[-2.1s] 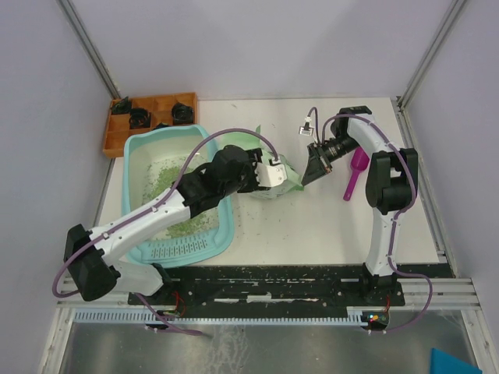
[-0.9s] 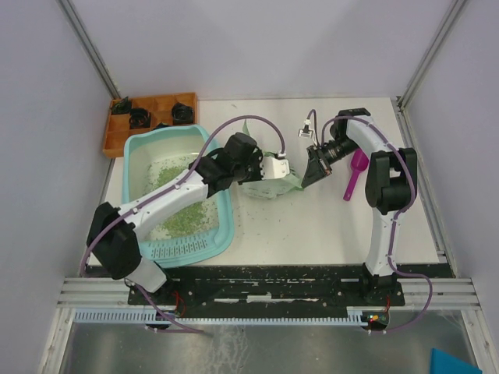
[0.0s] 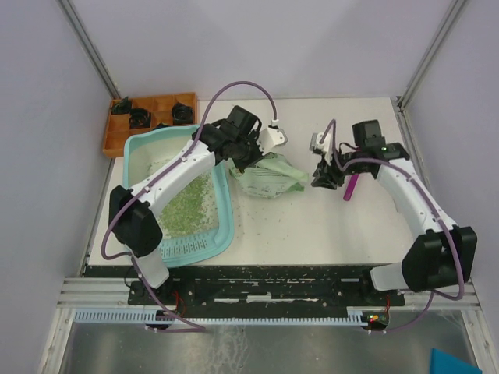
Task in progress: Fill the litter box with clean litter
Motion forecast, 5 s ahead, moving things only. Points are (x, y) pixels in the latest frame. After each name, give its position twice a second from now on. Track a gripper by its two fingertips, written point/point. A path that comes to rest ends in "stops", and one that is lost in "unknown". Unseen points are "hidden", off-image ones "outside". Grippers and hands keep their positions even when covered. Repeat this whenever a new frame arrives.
robot's left gripper: (252, 165)/(252, 165) (252, 165)/(252, 165) (256, 160)/(256, 160) (257, 159)/(257, 159) (258, 159)/(258, 159) (259, 160)/(259, 160) (261, 155)/(263, 158) (271, 163)/(275, 171) (281, 167)/(285, 175) (269, 152)/(273, 162) (272, 156)/(274, 163)
robot's right gripper: (312, 183)/(313, 176) (296, 153)/(298, 145) (293, 175)/(293, 167) (284, 173)/(285, 163) (282, 163)/(283, 152) (281, 164)/(281, 164) (285, 164)/(285, 164) (285, 167)/(285, 167) stops

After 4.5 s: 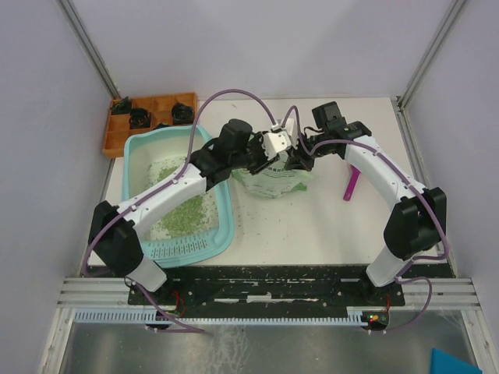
robot's left gripper: (269, 152)/(273, 162) (272, 156)/(274, 163) (262, 162)/(262, 162) (256, 162)/(256, 162) (254, 161)/(254, 161) (252, 161)/(252, 161) (261, 162)/(261, 162) (263, 160)/(263, 160) (265, 160)/(265, 160) (272, 154)/(272, 154) (264, 145)/(266, 148)
robot's right gripper: (285, 167)/(285, 167) (287, 169)/(287, 169) (286, 170)/(286, 170) (282, 172)/(283, 167) (267, 171)/(267, 164) (264, 164)/(264, 156) (274, 166)/(276, 156) (274, 165)/(275, 155) (277, 166)/(277, 166) (299, 165)/(299, 165) (306, 170)/(306, 170)

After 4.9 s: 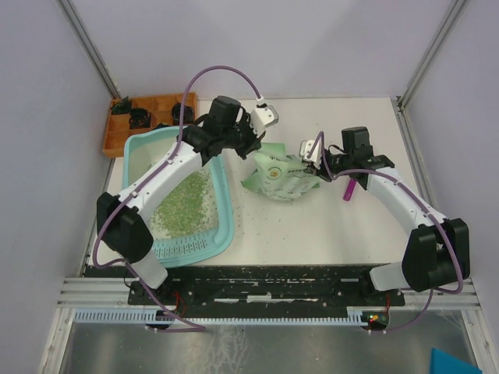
robot's left gripper: (261, 147)/(261, 147) (268, 138)/(273, 151) (277, 153)/(281, 168) (271, 165)/(271, 165) (267, 161)/(267, 161) (263, 157)/(263, 157) (263, 156)/(263, 156) (251, 152)/(251, 152) (250, 155)/(250, 155) stops
robot's right gripper: (306, 170)/(306, 170) (304, 166)/(304, 166) (304, 168)/(304, 168) (303, 168)/(303, 168) (302, 167)/(302, 167) (310, 165)/(310, 165) (322, 163)/(322, 163) (362, 166)/(362, 166) (386, 128)/(387, 127) (400, 169)/(409, 168) (412, 191)/(416, 193)

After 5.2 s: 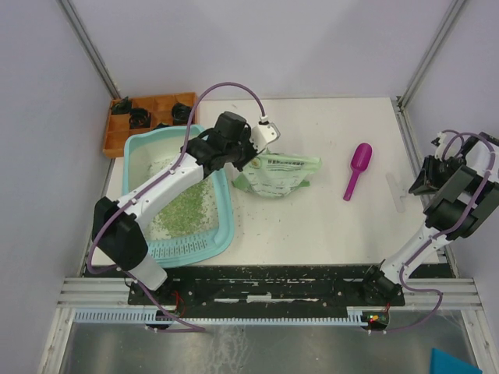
white bag clip: (397, 192) (397, 192) (397, 192) (397, 192) (397, 192) (397, 192) (396, 192) (395, 192) (403, 172) (378, 156) (332, 147)
robot's left gripper: (251, 156)/(252, 158) (255, 147)/(260, 155) (256, 120)/(274, 142) (277, 112)/(281, 116) (343, 118)/(348, 128) (340, 120)/(345, 128) (333, 125)/(339, 133) (328, 129)/(335, 137) (318, 132)/(328, 144) (269, 125)/(285, 134) (257, 136)/(266, 142)
robot's right gripper: (410, 192)/(414, 193) (409, 190)/(413, 192) (413, 183)/(418, 185) (423, 181)/(429, 182) (415, 194)/(421, 194) (403, 188)/(409, 190) (400, 189)/(406, 190) (399, 191)/(401, 192) (402, 181)/(402, 181) (395, 128)/(395, 128) (339, 136)/(339, 136)

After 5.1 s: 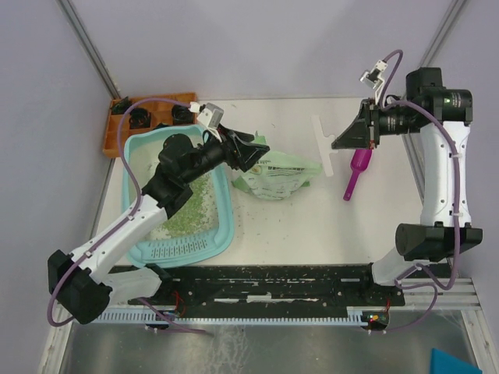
white bag clip: (324, 146) (312, 157) (310, 156) stops
robot's left gripper: (254, 136)/(268, 146) (280, 129)/(284, 133) (293, 130)/(293, 134) (298, 134)/(297, 137) (300, 134)/(300, 135) stops
robot's right gripper: (333, 144)/(333, 144) (321, 155)/(321, 155) (318, 154)/(318, 154) (317, 154)/(317, 154) (316, 154)/(316, 154) (317, 154)/(317, 154) (318, 156)/(321, 151) (319, 152)/(322, 147) stops

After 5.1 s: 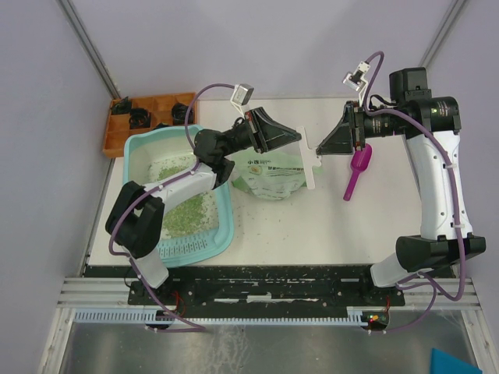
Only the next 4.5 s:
white bag clip: (308, 157) (308, 156) (308, 155) (315, 157) (338, 167) (349, 166) (343, 161) (343, 166) stops
robot's left gripper: (302, 135)/(302, 135) (302, 134)/(302, 134) (305, 133)/(302, 135) (292, 131)/(297, 135) (268, 125)/(284, 135) (255, 132)/(274, 143) (256, 138)/(270, 146) (254, 144)/(257, 146) stops
robot's right gripper: (317, 150)/(319, 146) (317, 148)/(318, 146) (317, 147)/(318, 145) (319, 149)/(321, 147) (343, 161)/(347, 160) (348, 166)/(352, 166) (340, 148)/(344, 147) (341, 159)/(345, 158) (341, 162)/(345, 161) (339, 164)/(345, 163)

